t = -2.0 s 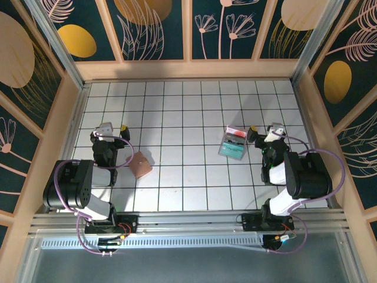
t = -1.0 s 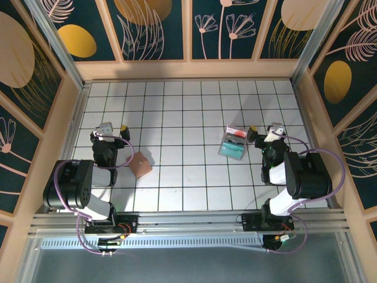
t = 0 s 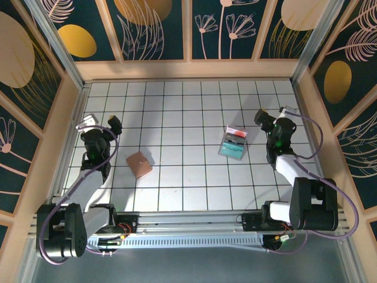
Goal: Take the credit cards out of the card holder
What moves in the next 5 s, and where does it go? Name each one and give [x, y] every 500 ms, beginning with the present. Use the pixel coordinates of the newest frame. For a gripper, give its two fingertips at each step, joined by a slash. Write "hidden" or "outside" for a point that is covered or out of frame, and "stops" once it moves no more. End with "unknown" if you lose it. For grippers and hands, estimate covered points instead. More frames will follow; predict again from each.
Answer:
pink leather card wallet: [139, 165] [139, 165] [139, 165] [139, 165] [139, 165] [139, 165] [139, 165] [151, 165] [156, 167] [161, 163] [166, 157]
clear stand with credit cards: [233, 143] [233, 143] [233, 143] [216, 130] [199, 124] [193, 124] [188, 124] stops
robot's left gripper: [92, 124]/[110, 114] [100, 143]/[114, 130] [115, 149]/[129, 137] [119, 156]/[132, 145] [123, 157]/[135, 147] [127, 160]/[139, 151] [132, 163]/[145, 155] [146, 160]/[155, 156] [149, 161]/[154, 159] [149, 164]/[154, 161] [154, 160]/[154, 160]
robot's right gripper: [264, 109]/[284, 116] [235, 130]/[252, 137] [229, 138]/[245, 145] [212, 128]/[227, 130] [196, 122]/[210, 121] [183, 121]/[197, 119] [188, 116]/[205, 114] [194, 113]/[213, 112] [198, 116]/[217, 117] [193, 131]/[211, 132] [189, 141]/[205, 143]

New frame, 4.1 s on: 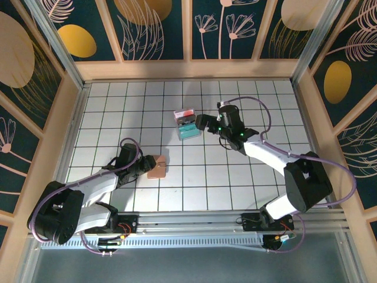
pink leather card wallet: [157, 167] [162, 162] [167, 156] [171, 151] [177, 147] [183, 142] [191, 139] [200, 137] [203, 135] stops
robot's left gripper: [148, 162]/[154, 159] [150, 164]/[154, 162] [155, 159]/[156, 159] [164, 147]/[164, 147] [168, 146]/[168, 146] [168, 142]/[170, 140] [167, 129]/[176, 126] [188, 134]/[196, 139] [196, 139]/[201, 143] [199, 140]/[201, 142] [198, 140]/[199, 140]
robot's right gripper: [199, 118]/[217, 119] [193, 133]/[210, 134] [189, 144]/[203, 147] [181, 142]/[192, 143] [173, 142]/[181, 142] [178, 137]/[179, 137] [197, 125]/[197, 126] [205, 125]/[206, 125] [205, 125]/[205, 125] [204, 124]/[204, 124] [205, 121]/[210, 120]

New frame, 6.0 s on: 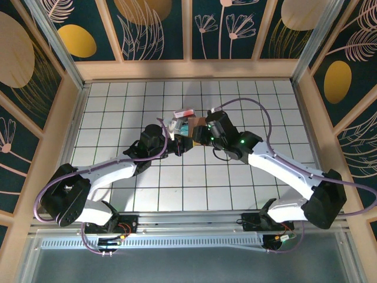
pink leather card wallet: [198, 131] [197, 131] [197, 131] [197, 131] [197, 130] [197, 129] [198, 129] [202, 131] [205, 132] stops
robot's left gripper: [195, 138]/[197, 138] [195, 138]/[196, 139] [195, 139]/[196, 139] [195, 138]/[196, 138] [195, 136]/[196, 137] [195, 136]/[196, 136] [196, 135]/[197, 136] [199, 139]/[199, 140] [201, 140]/[202, 141] stops
robot's right gripper: [194, 130]/[203, 130] [197, 129]/[203, 129] [200, 129]/[200, 129] [201, 128]/[201, 128] [210, 125]/[211, 125] [200, 124]/[215, 123] [210, 125]/[220, 125] [219, 127]/[223, 124] [217, 132]/[219, 127] [218, 130]/[218, 129] [214, 132]/[215, 130]

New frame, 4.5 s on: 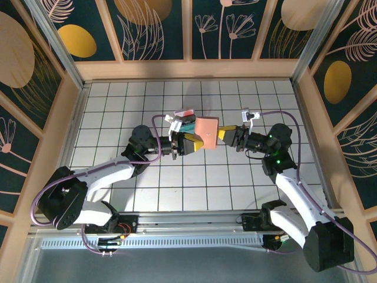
robot's left gripper: [203, 141]/[203, 142] [203, 142]/[203, 143] [201, 134]/[205, 143] [201, 129]/[208, 137] [202, 130]/[208, 134] [202, 129]/[206, 132] [203, 130]/[206, 134] stops
robot's right gripper: [218, 130]/[218, 129] [214, 132]/[215, 130] [215, 128]/[215, 128] [215, 125]/[215, 125] [213, 126]/[213, 126] [209, 126]/[214, 124] [207, 128]/[213, 124] [205, 128]/[213, 123] [205, 127]/[211, 122] [207, 124]/[210, 121] [209, 122]/[211, 120]

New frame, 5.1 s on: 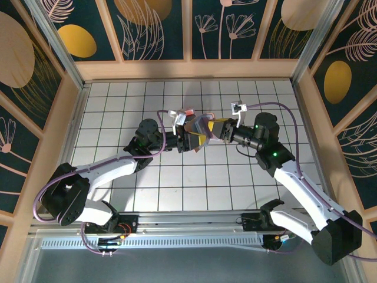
robot's right gripper: [209, 121]/[211, 120] [211, 121]/[213, 120] [214, 121]/[215, 120] [215, 123]/[217, 122] [214, 124]/[216, 122] [214, 124]/[216, 121] [215, 122]/[216, 120] [216, 120]/[218, 119] [213, 122]/[217, 120] [215, 122]/[216, 121] [217, 122]/[218, 122]

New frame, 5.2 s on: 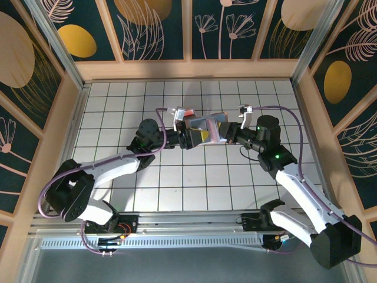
pink leather card wallet: [207, 129] [208, 129] [208, 128] [206, 132] [205, 136] [206, 145] [208, 158] [206, 163] [205, 162] [203, 162] [202, 161]
robot's left gripper: [204, 126]/[208, 132] [207, 125]/[210, 130] [209, 125]/[212, 129] [208, 125]/[213, 128] [206, 126]/[206, 126] [202, 143]/[203, 143] [203, 157]/[205, 156] [201, 161]/[204, 160] [194, 160]/[202, 158] [188, 156]/[196, 154] [179, 154]/[196, 150]
robot's right gripper: [217, 122]/[218, 122] [216, 121]/[217, 121] [213, 121]/[215, 121] [212, 121]/[214, 121] [213, 122]/[217, 122] [228, 123]/[236, 124] [222, 149]/[226, 149] [214, 153]/[216, 154] stops

